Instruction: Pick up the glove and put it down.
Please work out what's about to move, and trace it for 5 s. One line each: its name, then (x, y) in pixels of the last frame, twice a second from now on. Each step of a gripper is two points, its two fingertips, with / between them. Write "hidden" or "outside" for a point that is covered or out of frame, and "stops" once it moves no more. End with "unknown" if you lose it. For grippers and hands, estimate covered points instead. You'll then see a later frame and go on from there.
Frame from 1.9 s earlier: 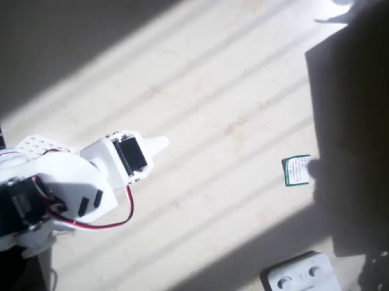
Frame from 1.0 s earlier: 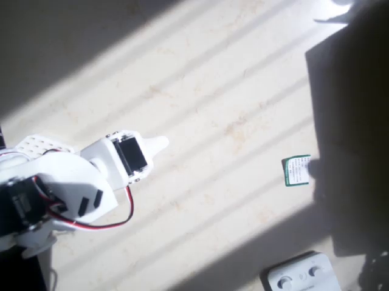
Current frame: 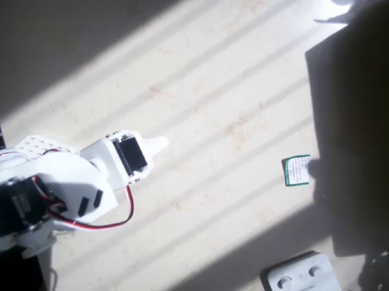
gripper: (162, 143)/(162, 143) (163, 143)/(163, 143) (176, 143)/(176, 143) (249, 78)/(249, 78) outside outside outside outside outside outside outside

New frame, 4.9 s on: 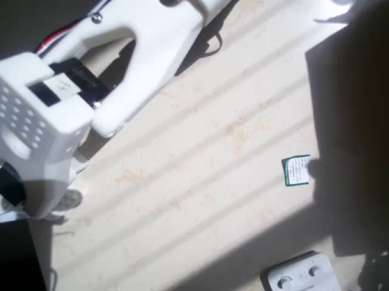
white work glove: hidden hidden hidden (372, 85) (370, 145) (363, 205) (349, 201) (343, 197) stops
gripper: outside outside outside (376, 58)/(379, 57) (385, 192)/(388, 192) (347, 231)/(350, 231) (322, 217)/(324, 217) (315, 216)/(319, 216) (328, 225)/(364, 226) (355, 149)/outside (328, 84)/(367, 67)

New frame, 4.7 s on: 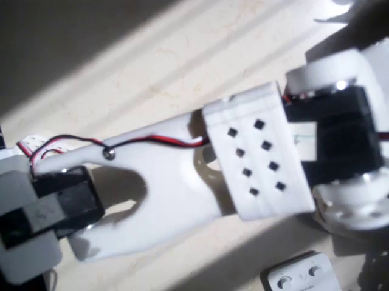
gripper: (343, 94)/outside (325, 84)/(362, 68) (325, 84)/(325, 84) (325, 84)/(326, 84) (336, 85)/(337, 85) (320, 109)/(320, 109) (240, 131)/(240, 130) (210, 137)/(210, 137) (207, 136)/(207, 136) (201, 136)/(201, 136) (184, 140)/(184, 140)

